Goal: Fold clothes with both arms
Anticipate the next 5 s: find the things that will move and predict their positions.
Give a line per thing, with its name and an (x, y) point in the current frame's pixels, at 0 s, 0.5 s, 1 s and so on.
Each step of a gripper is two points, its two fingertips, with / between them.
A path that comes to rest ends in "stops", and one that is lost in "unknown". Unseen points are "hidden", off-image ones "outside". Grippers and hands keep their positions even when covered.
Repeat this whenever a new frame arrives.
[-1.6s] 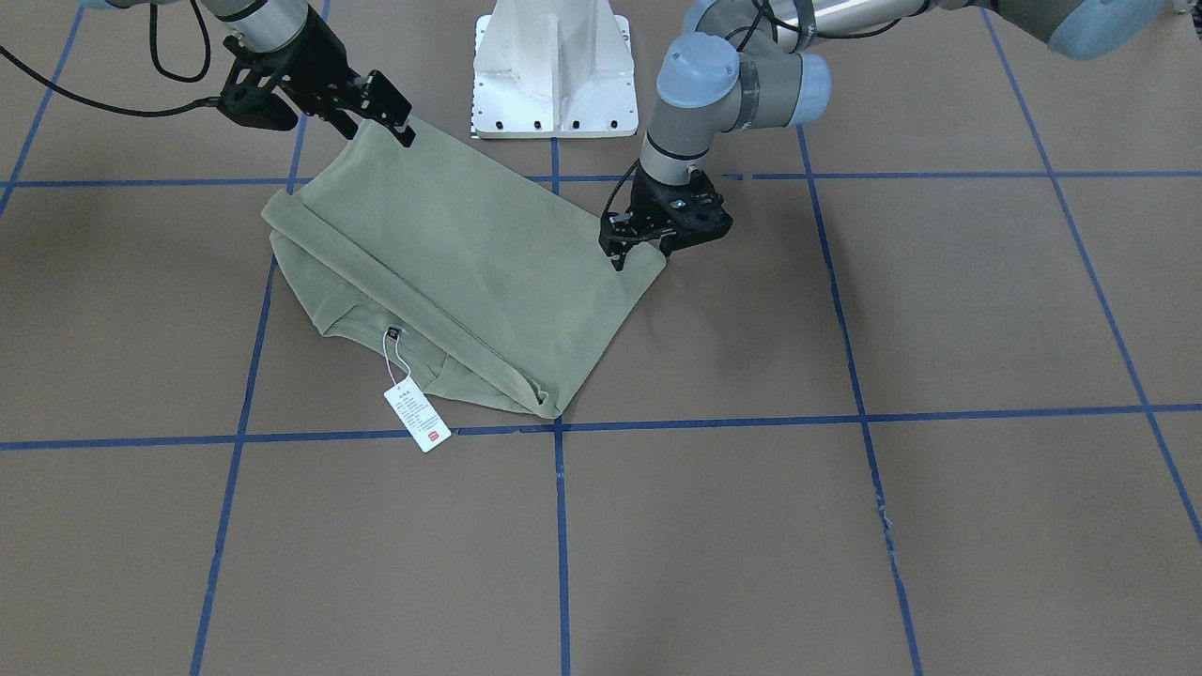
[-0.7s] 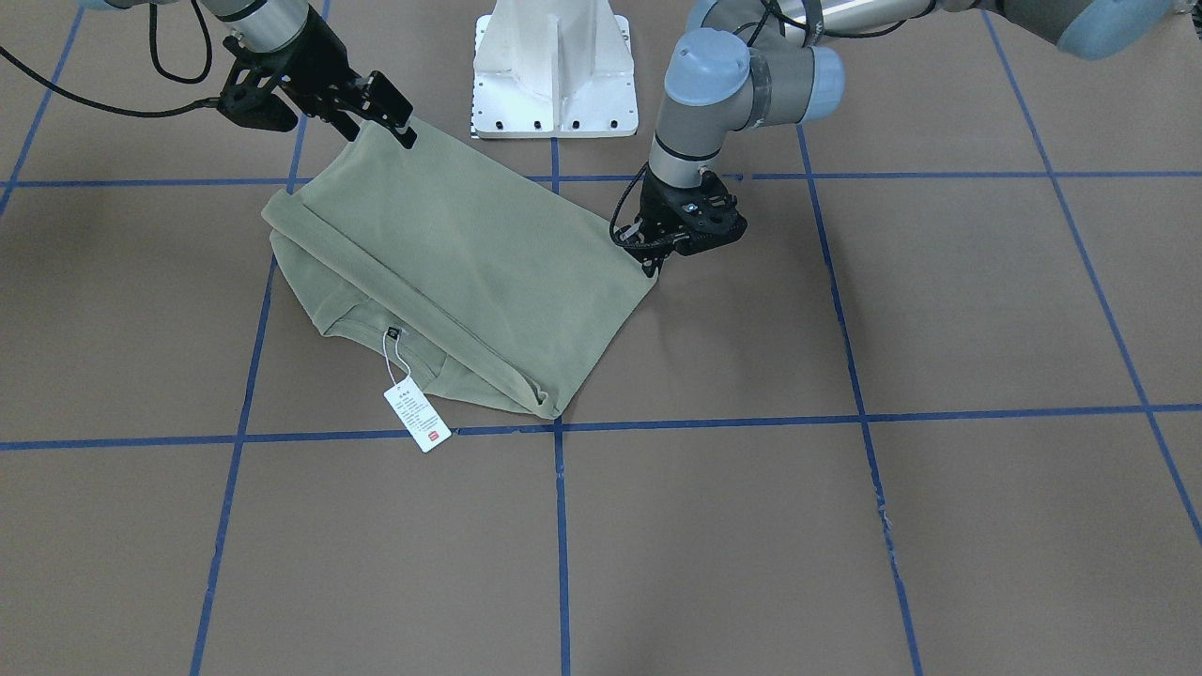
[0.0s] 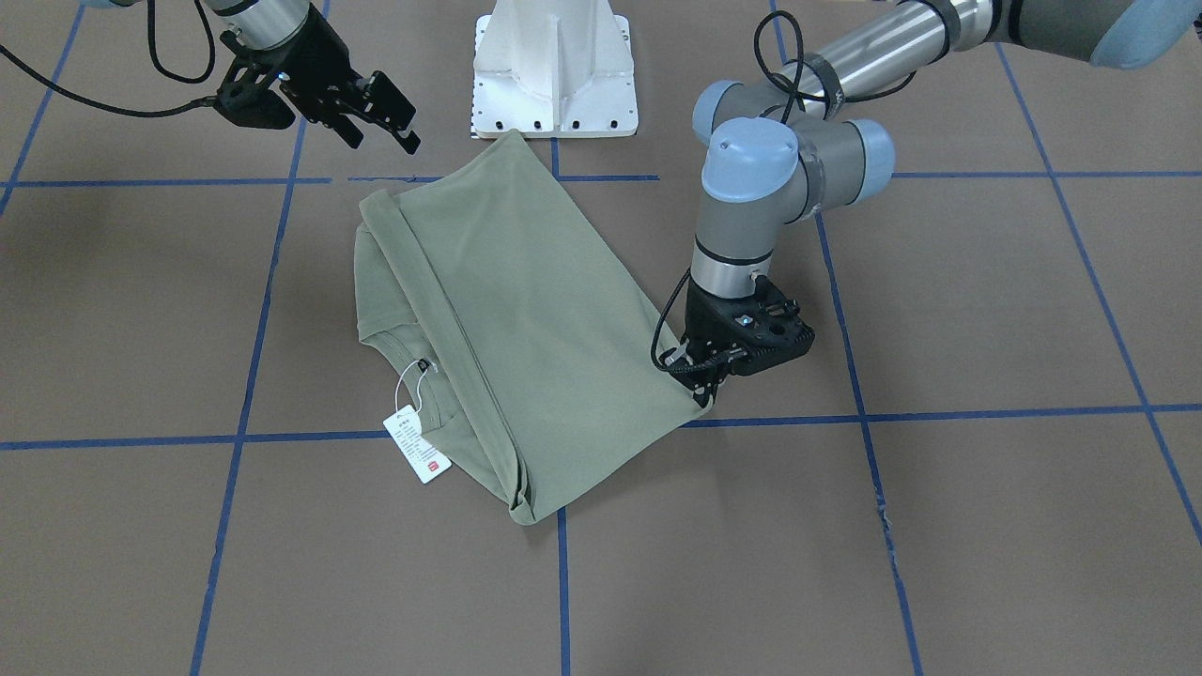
olive green shirt with tag: (515, 327) (531, 370) (543, 402) stops
robot's left gripper: (703, 400)/(701, 401) (684, 518)/(681, 519) (649, 565)/(642, 566) (688, 566)/(628, 572) (748, 480)/(674, 474) (804, 367)/(729, 348) (809, 346)/(735, 326) stops
robot's right gripper: (414, 150)/(362, 145) (411, 159)/(359, 153) (410, 163)/(358, 157) (406, 187)/(353, 179) (440, 217)/(379, 206) (486, 219)/(422, 219) (506, 227)/(446, 227) (491, 231)/(431, 229) (467, 228)/(407, 225) (420, 228)/(357, 223) (425, 231)/(361, 229)

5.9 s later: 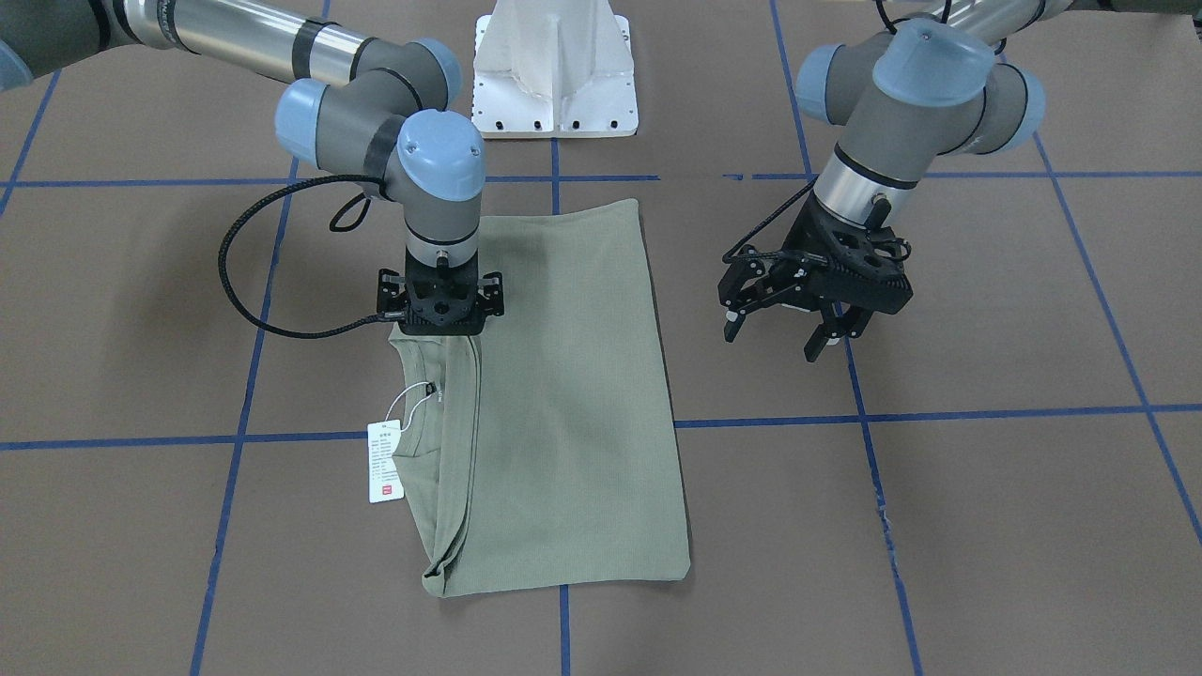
robot's left gripper: (804, 358)/(730, 339) (804, 369)/(731, 350) (804, 370)/(731, 351) (804, 370)/(731, 351) (801, 368)/(729, 349) (800, 366)/(729, 346) (816, 369)/(742, 349) (823, 376)/(747, 353) stops
robot's right gripper: (474, 326)/(407, 326) (478, 339)/(412, 338) (472, 339)/(406, 337) (455, 337)/(389, 335) (425, 329)/(358, 327) (388, 332)/(317, 331) (407, 384)/(332, 384) (441, 442)/(367, 445) (458, 453)/(384, 456) (440, 454)/(368, 457) (424, 461)/(350, 464)

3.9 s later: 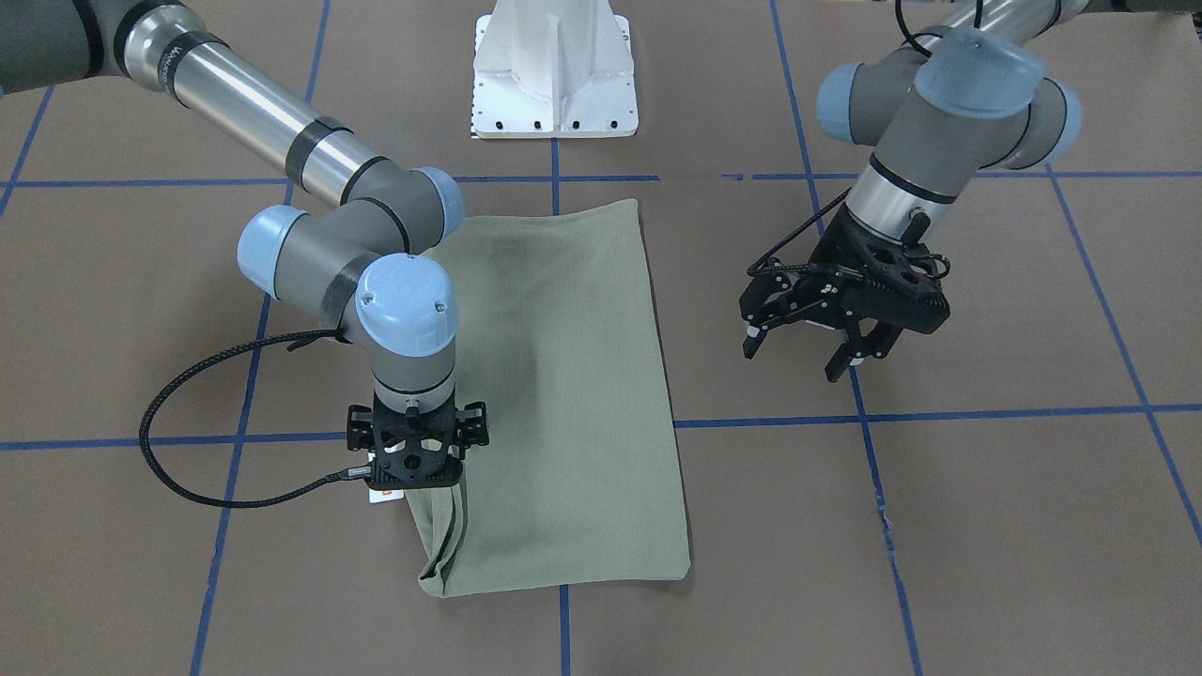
robot's left gripper: (825, 377)/(749, 354) (822, 377)/(746, 354) (822, 377)/(746, 354) (809, 365)/(735, 342) (717, 278)/(655, 266) (652, 217)/(599, 217) (647, 212)/(598, 219) (647, 215)/(601, 222) (637, 219)/(605, 225) stops
robot's right gripper: (457, 452)/(384, 455) (444, 454)/(372, 456) (428, 460)/(355, 462) (435, 436)/(360, 440) (393, 343)/(319, 344) (379, 287)/(307, 286) (383, 267)/(312, 265) stops

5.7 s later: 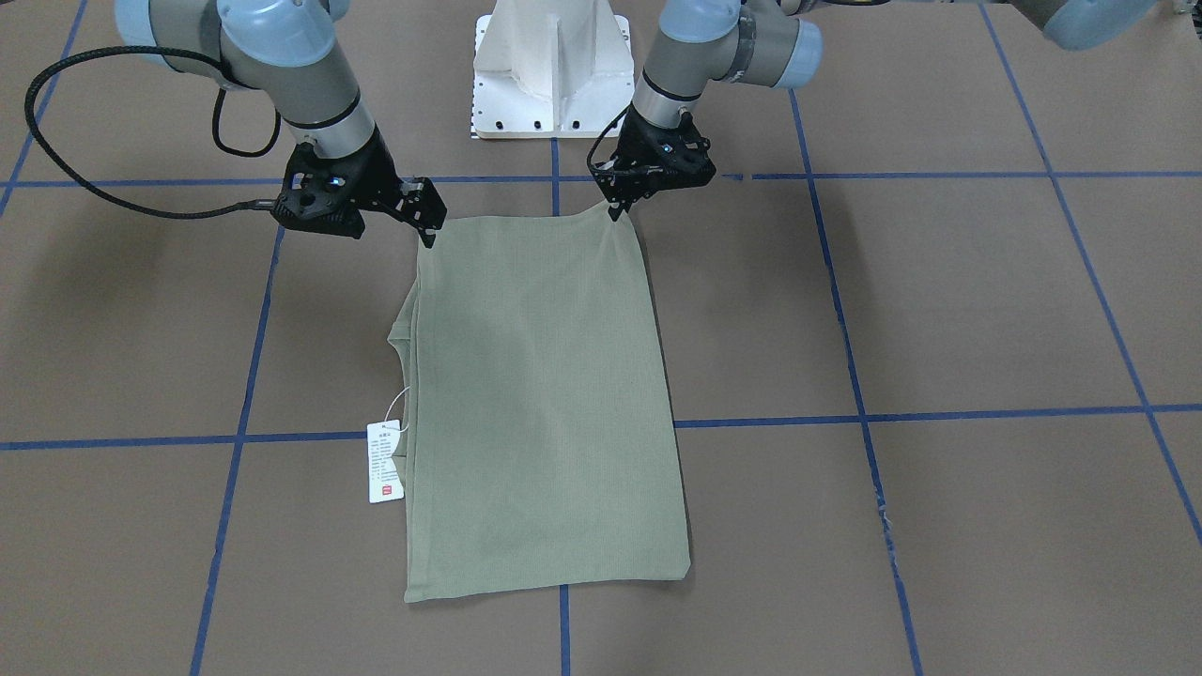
olive green shirt with tag: (537, 404) (537, 403) (537, 402) (537, 402) (537, 401) (537, 400) (537, 400) (538, 391) (539, 381) (542, 359) (550, 317)
robot's left gripper: (617, 218)/(614, 219) (616, 217)/(612, 217) (613, 214)/(609, 214) (609, 206)/(606, 207) (608, 205)/(604, 205) (604, 204)/(601, 204) (604, 203)/(600, 203) (603, 203)/(600, 203) (606, 202)/(602, 202) (616, 156)/(613, 156) (629, 100)/(626, 100)
robot's right gripper: (428, 243)/(363, 235) (464, 222)/(406, 206) (478, 209)/(424, 190) (471, 224)/(419, 203) (468, 244)/(416, 223) (470, 244)/(419, 223) (467, 244)/(423, 226) (452, 240)/(446, 238) (465, 231)/(461, 229) (483, 176)/(479, 175) (493, 132)/(490, 132)

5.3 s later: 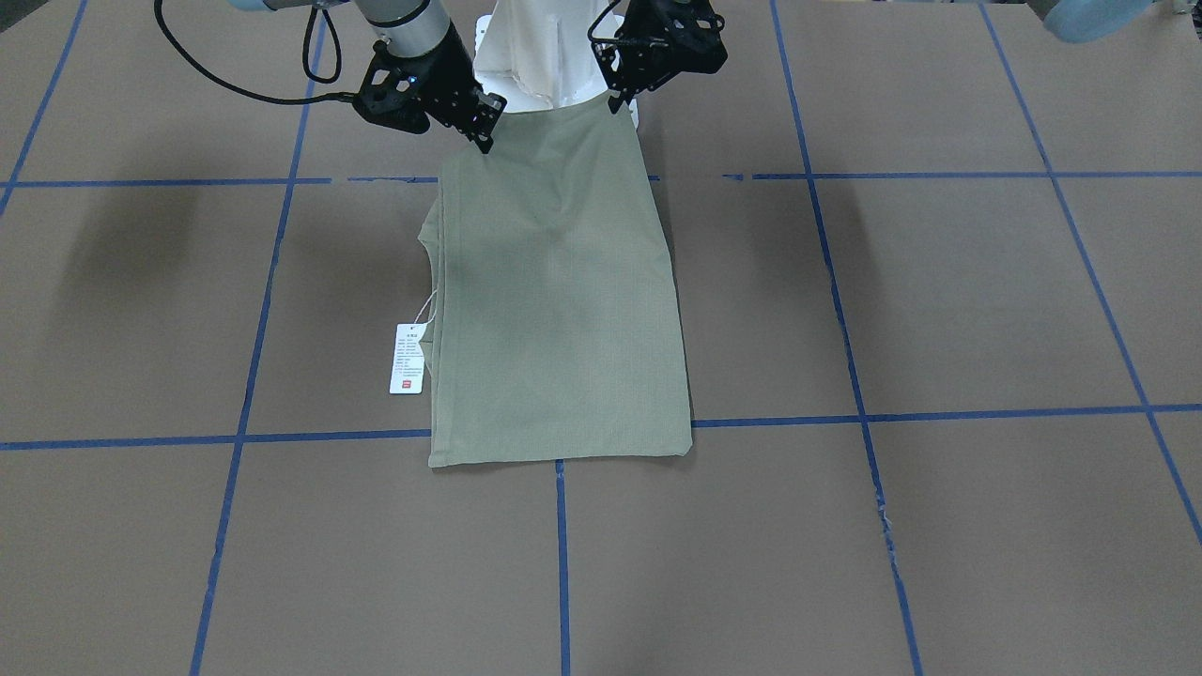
olive green shirt with tag: (554, 293) (553, 318) (553, 344) (552, 366) stops
robot's left gripper: (617, 116)/(614, 115) (627, 190)/(623, 190) (616, 258)/(612, 258) (636, 300)/(632, 300) (634, 332)/(630, 333) (684, 389)/(655, 395) (776, 415)/(705, 427) (847, 436)/(771, 443) (866, 440)/(790, 447) stops
robot's right gripper: (485, 152)/(482, 151) (446, 223)/(443, 221) (432, 285)/(429, 283) (453, 330)/(450, 328) (467, 353)/(460, 349) (481, 404)/(442, 376) (514, 373)/(461, 343) (555, 304)/(495, 287) (549, 318)/(487, 309) (549, 357)/(485, 348) (540, 436)/(473, 425)

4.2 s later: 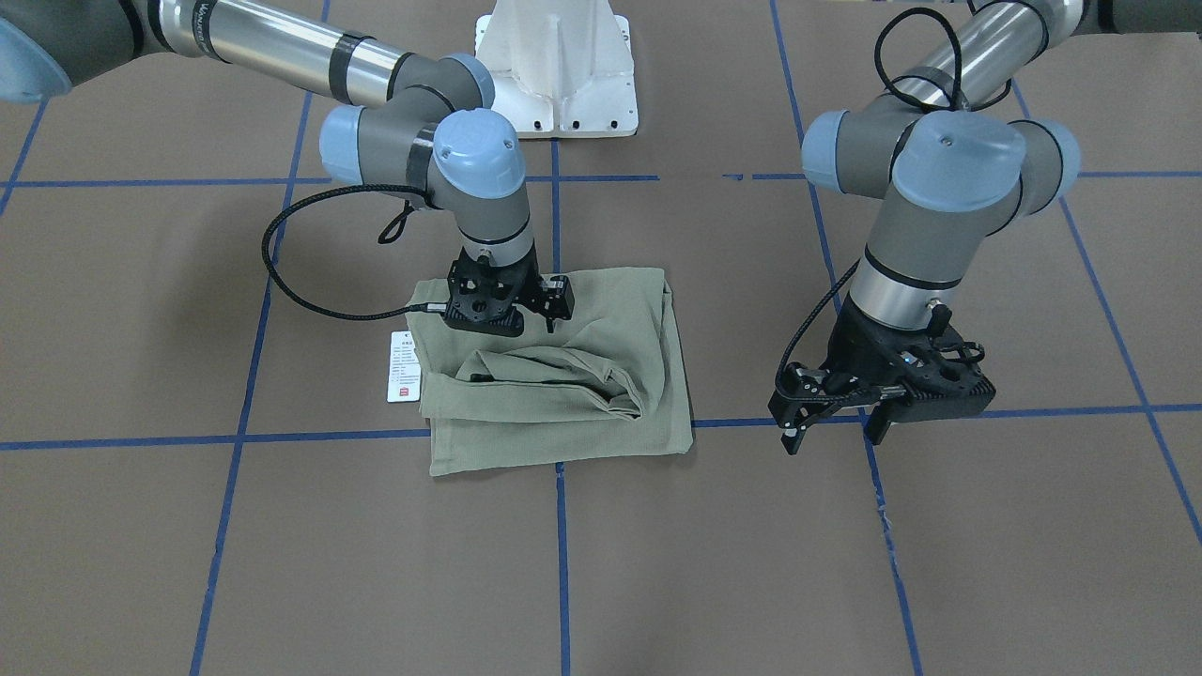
robot's left gripper: (867, 440)/(790, 448) (868, 440)/(792, 448) (869, 440)/(793, 448) (886, 445)/(808, 452) (1034, 468)/(941, 457) outside/(1179, 427) outside outside outside outside outside
robot's right gripper: (549, 328)/(486, 319) (548, 378)/(483, 368) (536, 457)/(467, 446) (512, 496)/(439, 484) (342, 505)/(259, 499) (45, 415)/outside outside outside outside outside outside

